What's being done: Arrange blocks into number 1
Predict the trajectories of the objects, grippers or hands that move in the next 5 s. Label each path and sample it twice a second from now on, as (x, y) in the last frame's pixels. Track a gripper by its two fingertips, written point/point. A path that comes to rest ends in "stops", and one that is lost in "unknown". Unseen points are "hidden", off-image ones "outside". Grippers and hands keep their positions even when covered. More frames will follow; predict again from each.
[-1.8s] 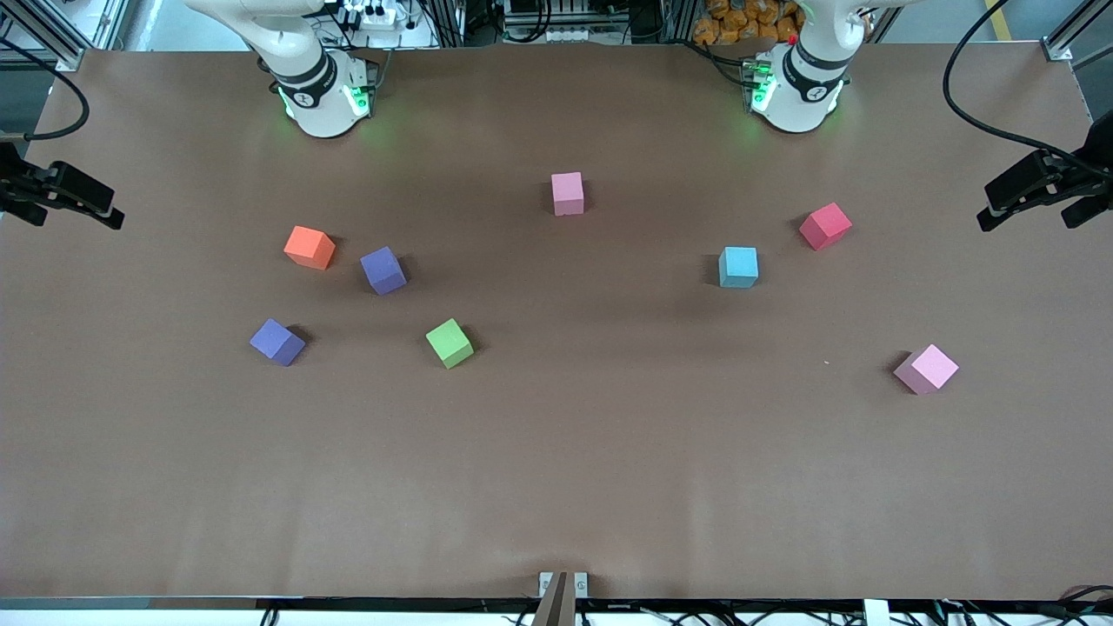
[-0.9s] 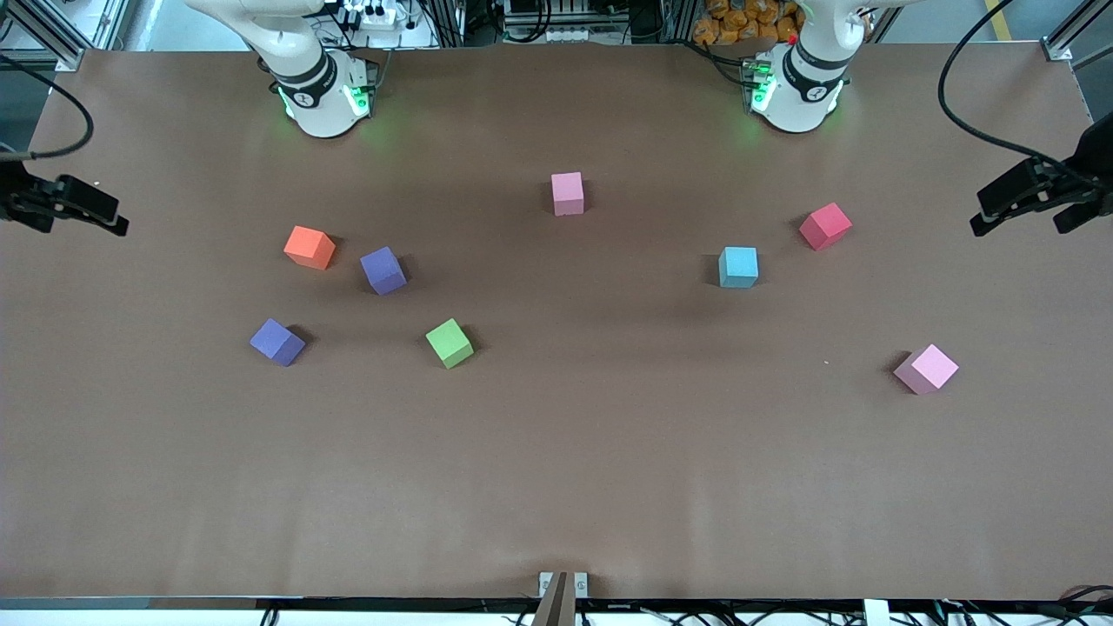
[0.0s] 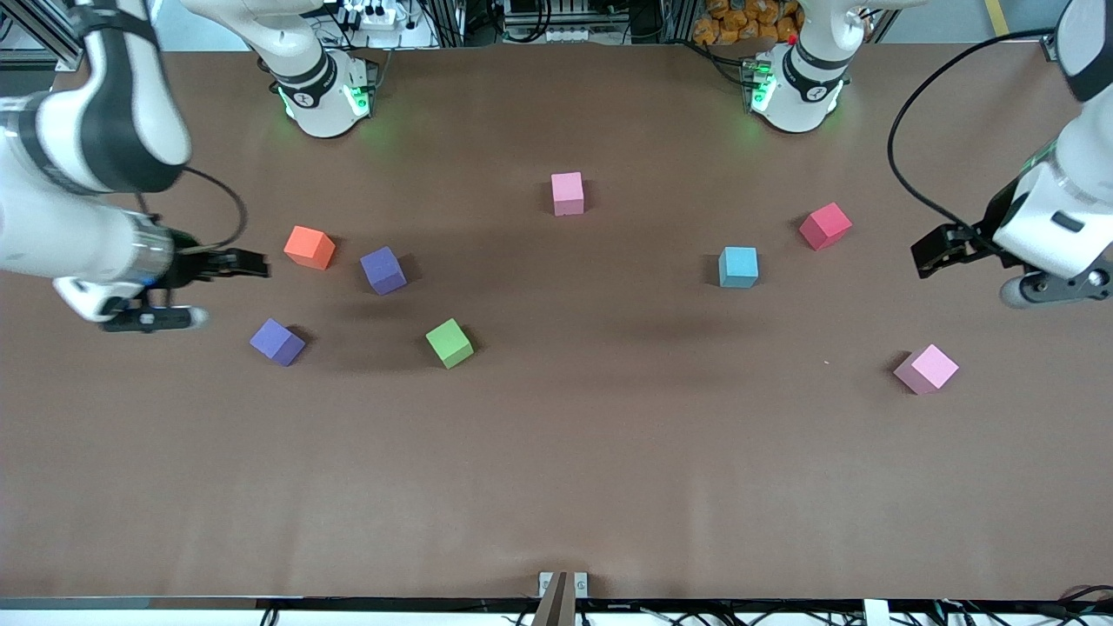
pink block: (567, 193) (567, 193) (567, 193) hidden hidden hidden hidden hidden (570, 163) (569, 165) hidden
robot's left gripper: (922, 273)/(998, 262) (875, 338)/(938, 323) (882, 353)/(938, 334) (878, 311)/(930, 290) (850, 263)/(897, 243) (861, 261)/(903, 238) (888, 311)/(928, 287) (901, 361)/(940, 336) (933, 367)/(967, 339) (920, 374)/(952, 346) (923, 381)/(955, 353)
robot's right gripper: (217, 275)/(269, 271) (359, 255)/(414, 254) (487, 233)/(537, 233) (537, 210)/(582, 212) (551, 195)/(594, 196) (550, 200)/(592, 200) (551, 198)/(585, 197) (551, 189)/(577, 188) (555, 168)/(580, 167) (556, 164)/(582, 165) (548, 169)/(584, 172)

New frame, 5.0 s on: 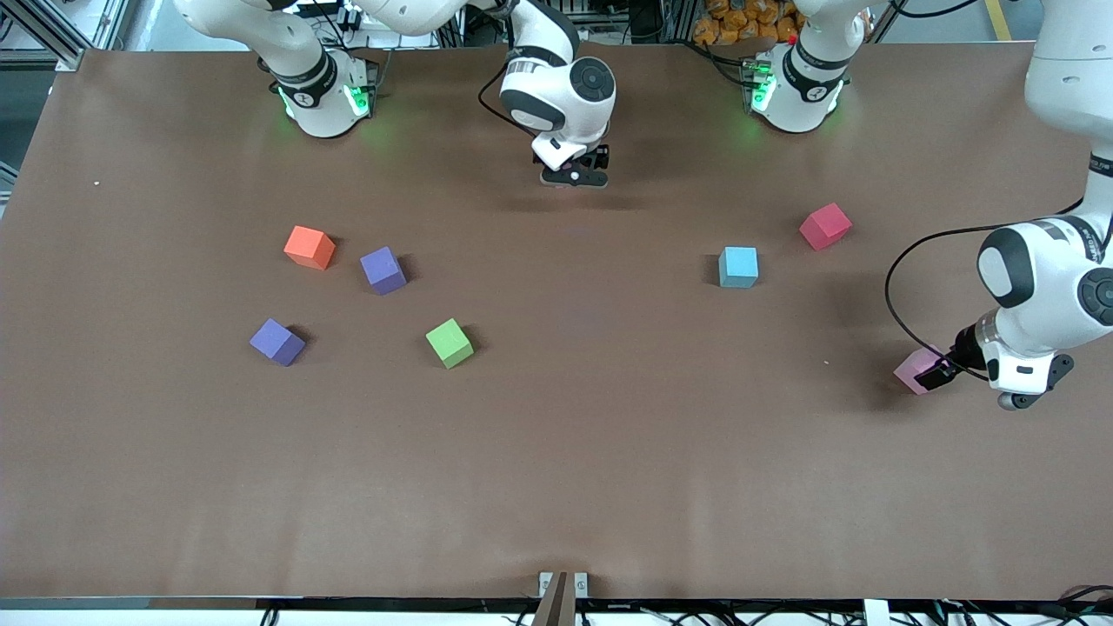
pink block: (923, 369) (923, 369) (916, 372) (874, 367) (809, 307) (734, 267) (660, 243) (621, 231) hidden hidden hidden
green block: (449, 343) (449, 343) (449, 343) (449, 343) (449, 343) (449, 343) (449, 343) (444, 343) (423, 344) (412, 344) (412, 344)
robot's left gripper: (923, 381)/(955, 353) (919, 381)/(949, 353) (910, 382)/(931, 364) (865, 375)/(889, 361) (803, 308)/(830, 293) (717, 269)/(739, 251) (643, 246)/(662, 224) (598, 224)/(619, 205) (568, 186)/(595, 177) (567, 199)/(595, 193) (556, 201)/(583, 197)
robot's right gripper: (546, 169)/(585, 172) (546, 183)/(590, 191) (480, 262)/(529, 265) (419, 318)/(468, 304) (419, 346)/(464, 326) (427, 346)/(469, 326) (429, 354)/(467, 334) (428, 357)/(453, 342) (396, 353)/(424, 340) stops

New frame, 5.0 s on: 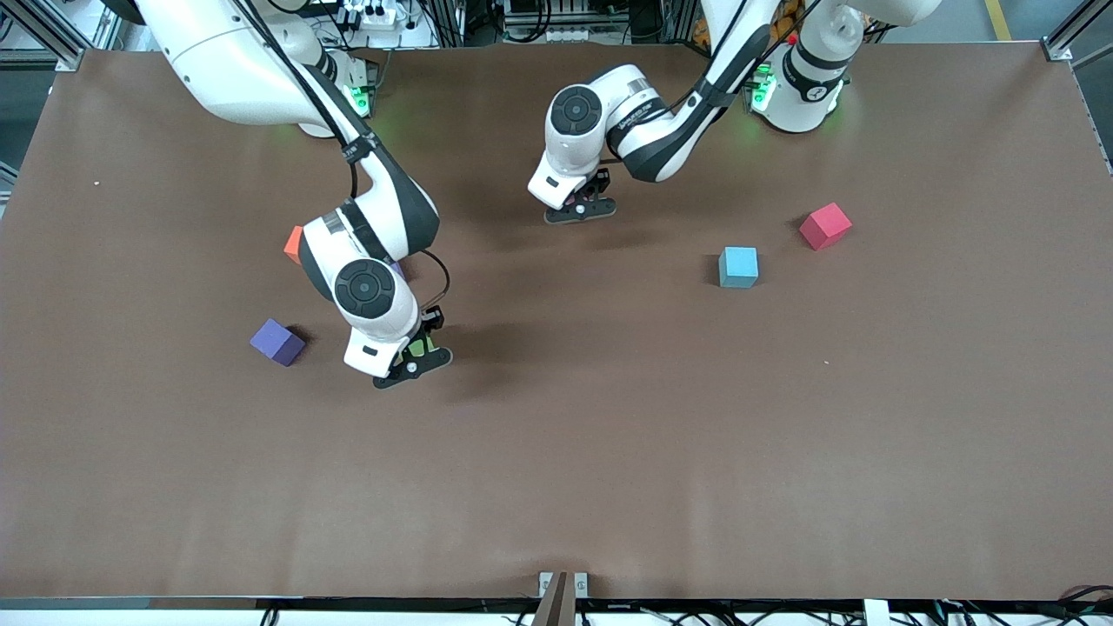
green block: (412, 344) (412, 344) (412, 344) (412, 344) (412, 344) (442, 331) (477, 311) (516, 283) (549, 254) hidden hidden
robot's left gripper: (556, 201)/(582, 197) (557, 200)/(584, 197) (555, 196)/(582, 193) (555, 197)/(581, 193) (551, 197)/(584, 192) (546, 198)/(587, 190) (563, 217)/(606, 206) (648, 286)/(691, 265) (772, 329)/(811, 300) (761, 290)/(802, 265) (723, 259)/(768, 242)
robot's right gripper: (394, 345)/(423, 333) (393, 344)/(422, 333) (393, 344)/(422, 332) (393, 343)/(422, 333) (393, 343)/(422, 333) (409, 338)/(439, 332) (467, 307)/(497, 305) (495, 285)/(525, 287) (535, 255)/(563, 258) (552, 234)/(580, 236) (556, 226)/(583, 226)

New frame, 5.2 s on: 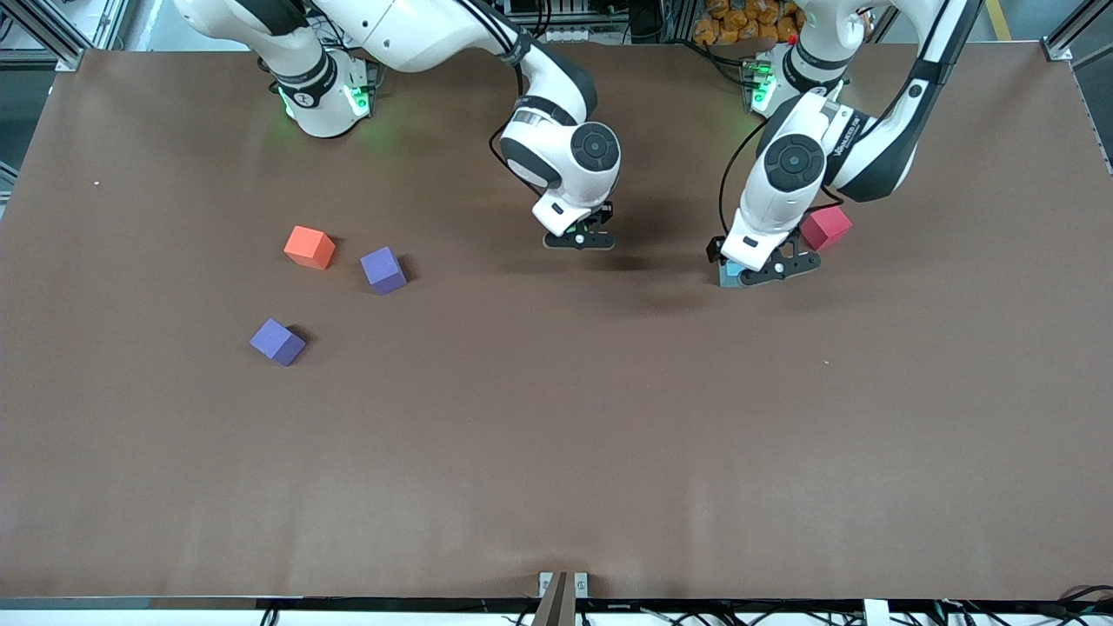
light blue block: (737, 266) (737, 266) (737, 266) (737, 266) (736, 266) (722, 263) (691, 255) (654, 240) (617, 232) (594, 246) (581, 256)
purple block: (383, 270) (383, 270) (383, 270) (383, 270) hidden (383, 270) (383, 270) (383, 270) (385, 277) (391, 293) (393, 303)
robot's left gripper: (723, 261)/(769, 248) (720, 270)/(765, 261) (719, 272)/(763, 261) (716, 268)/(758, 258) (721, 260)/(747, 254) (711, 261)/(735, 256) (681, 260)/(705, 253) (637, 230)/(660, 223) (602, 219)/(626, 213) (578, 235)/(601, 229) (566, 244)/(589, 239)
robot's right gripper: (555, 225)/(582, 225) (550, 224)/(587, 225) (538, 234)/(583, 236) (451, 289)/(502, 291) (357, 297)/(408, 289) (350, 289)/(394, 274) (358, 280)/(399, 262) (367, 278)/(397, 264) (368, 279)/(395, 269) (378, 293)/(407, 285) (378, 298)/(407, 291)

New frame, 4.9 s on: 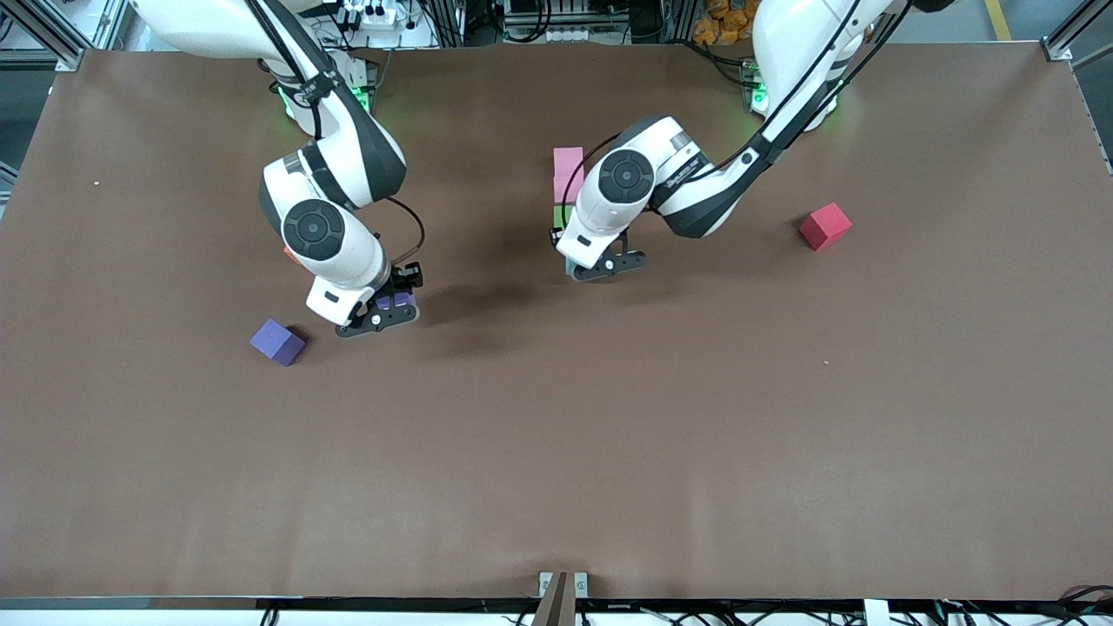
purple block: (393, 303) (395, 303) (395, 303) (397, 303) (397, 303) (398, 303) (401, 303) (433, 305) (512, 299) (556, 287) (571, 289)
robot's left gripper: (567, 245)/(590, 239) (564, 239)/(586, 234) (562, 242)/(584, 236) (558, 246)/(580, 239) (559, 245)/(580, 238) (553, 247)/(585, 233) (554, 249)/(593, 231) (599, 280)/(641, 259) (758, 363)/(798, 330) (876, 362)/(927, 329) (836, 334)/(888, 306)
robot's right gripper: (377, 298)/(406, 291) (379, 298)/(408, 291) (379, 298)/(408, 291) (380, 298)/(409, 291) (381, 298)/(410, 290) (382, 298)/(410, 291) (382, 298)/(411, 291) (416, 302)/(445, 297) (503, 295)/(532, 294) (543, 281)/(571, 284) (553, 288)/(580, 291)

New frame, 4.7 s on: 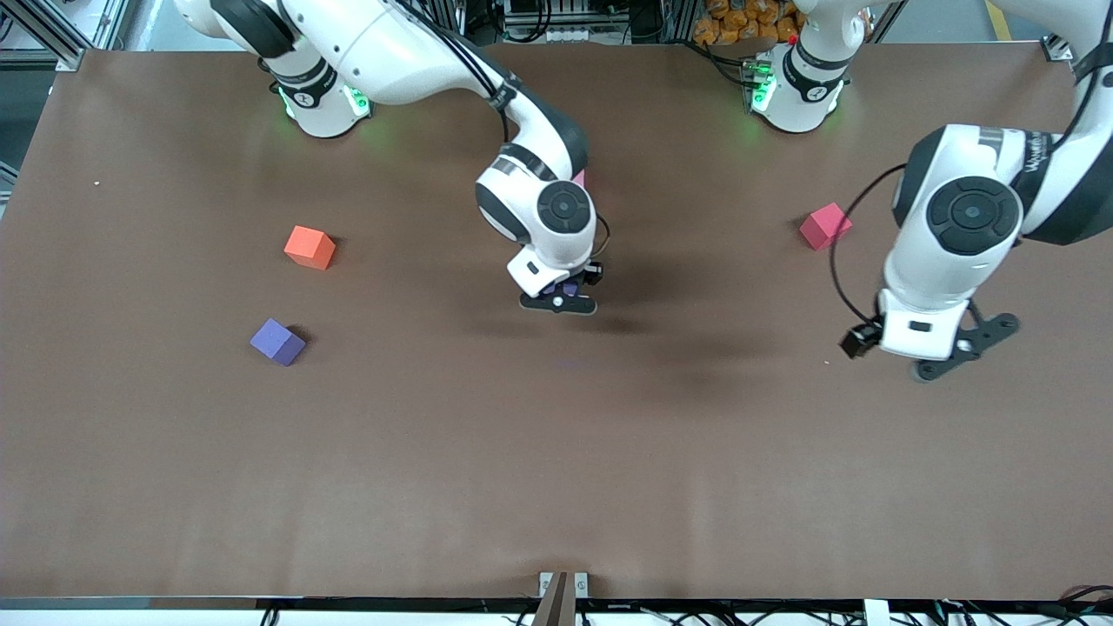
robot's left gripper: (860, 350)/(911, 319) (859, 325)/(912, 298) (894, 304)/(945, 280) (892, 294)/(942, 271) (918, 291)/(975, 271) (960, 263)/(1030, 249) (967, 245)/(1042, 236) (968, 231)/(1045, 229) (976, 218)/(1051, 217) stops
robot's right gripper: (546, 282)/(574, 284) (554, 289)/(581, 292) (556, 291)/(584, 293) (560, 288)/(587, 290) (562, 286)/(589, 287) (555, 286)/(595, 286) (526, 294)/(577, 297) (389, 294)/(451, 304) (155, 281)/(227, 290) (15, 237)/(92, 242) (19, 212)/(93, 217)

